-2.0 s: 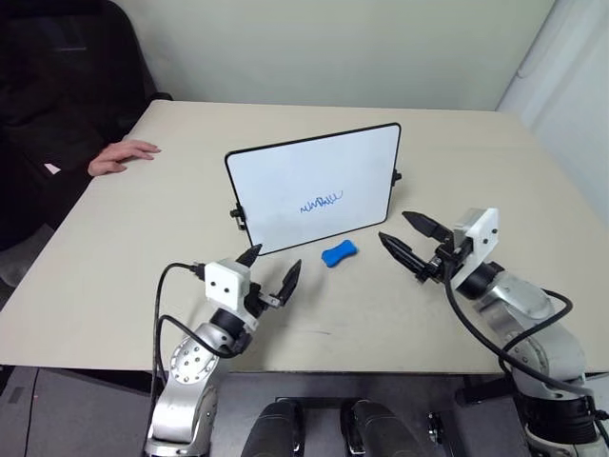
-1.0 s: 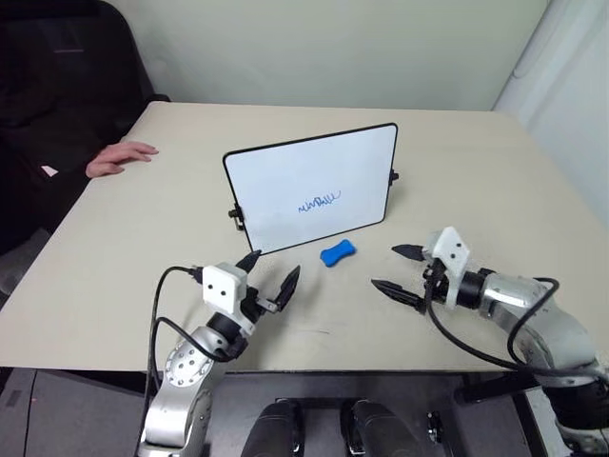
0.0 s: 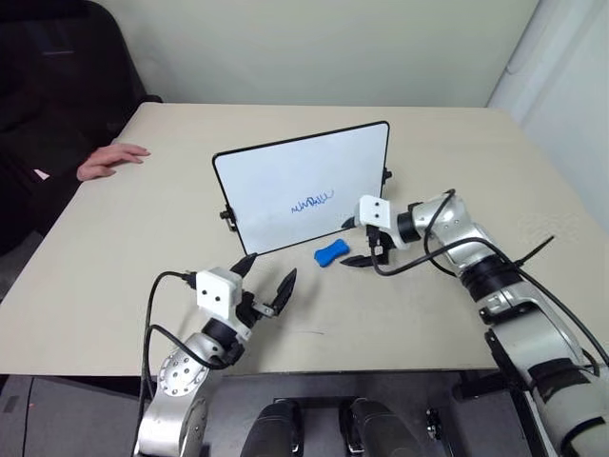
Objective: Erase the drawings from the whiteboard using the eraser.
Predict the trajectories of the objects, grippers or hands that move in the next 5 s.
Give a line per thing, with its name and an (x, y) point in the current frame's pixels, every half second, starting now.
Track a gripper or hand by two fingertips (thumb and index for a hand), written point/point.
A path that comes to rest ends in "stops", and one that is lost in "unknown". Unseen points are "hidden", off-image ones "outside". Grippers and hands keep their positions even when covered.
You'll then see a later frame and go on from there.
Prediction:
blue bone-shaped eraser: (332, 252) (332, 253) (331, 253) (338, 252) (348, 248) (366, 268) (377, 281) (377, 282) (378, 281) (380, 279) (361, 236)
left gripper: (257, 253)/(296, 268) (261, 252)/(301, 268) (266, 250)/(307, 267) (264, 251)/(306, 267) (262, 252)/(304, 268) (263, 248)/(304, 263) (266, 245)/(308, 261) (272, 248)/(312, 265) (273, 252)/(314, 269) (272, 255)/(313, 271) (266, 255)/(309, 270)
right gripper: (340, 263)/(341, 227) (335, 263)/(338, 232) (334, 265)/(338, 241) (342, 259)/(347, 246) (350, 256)/(358, 248) (363, 282)/(376, 264) (373, 294)/(389, 274) (378, 291)/(387, 275) (372, 291)/(383, 272) (374, 285)/(380, 271) (359, 234)/(367, 230)

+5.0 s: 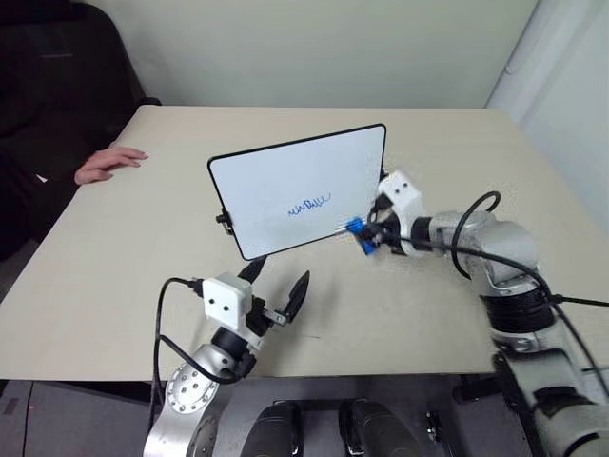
blue bone-shaped eraser: (361, 236) (358, 180) (353, 195) (327, 209) (293, 217) (280, 224) (300, 204) (316, 198) (303, 204) (292, 207) (288, 207)
left gripper: (266, 255)/(309, 270) (245, 246)/(286, 259) (247, 243)/(288, 257) stops
right gripper: (359, 234)/(367, 230) (353, 181)/(363, 177) (347, 197)/(358, 192) (323, 211)/(333, 206) (288, 219)/(299, 212) (276, 226)/(286, 219) (295, 206)/(306, 200) (311, 199)/(320, 194) (298, 205)/(308, 199) (287, 208)/(298, 202) (284, 208)/(294, 201)
human hand: (112, 175)/(140, 166) (114, 172)/(142, 163) (108, 174)/(136, 165) (105, 176)/(132, 167) (92, 182)/(120, 171) (92, 181)/(119, 171) (100, 179)/(127, 169) (103, 179)/(130, 169) (81, 187)/(109, 175) (64, 204)/(91, 190) (59, 224)/(85, 207)

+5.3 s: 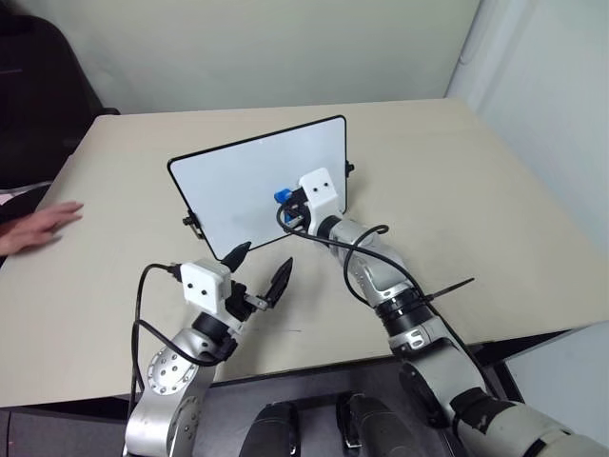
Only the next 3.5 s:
blue bone-shaped eraser: (286, 207) (280, 212) (298, 211) (297, 205) (297, 198) (330, 216) (373, 252) (393, 268)
left gripper: (251, 241)/(292, 256) (251, 243)/(292, 257) (252, 242)/(293, 257) (255, 241)/(296, 257) (257, 241)/(297, 257) (262, 239)/(302, 256) (269, 236)/(308, 253) (273, 236)/(312, 252)
right gripper: (282, 208)/(292, 201) (275, 213)/(286, 206) (293, 211)/(303, 205) (291, 205)/(302, 199) (293, 199)/(303, 193) (324, 217)/(337, 211) (364, 252)/(381, 247) (388, 251)/(414, 242)
human hand: (55, 236)/(81, 217) (35, 270)/(59, 243) (40, 269)/(63, 241) (29, 277)/(51, 247) (22, 281)/(46, 249) (27, 278)/(52, 246) (30, 277)/(55, 246) (33, 276)/(58, 245)

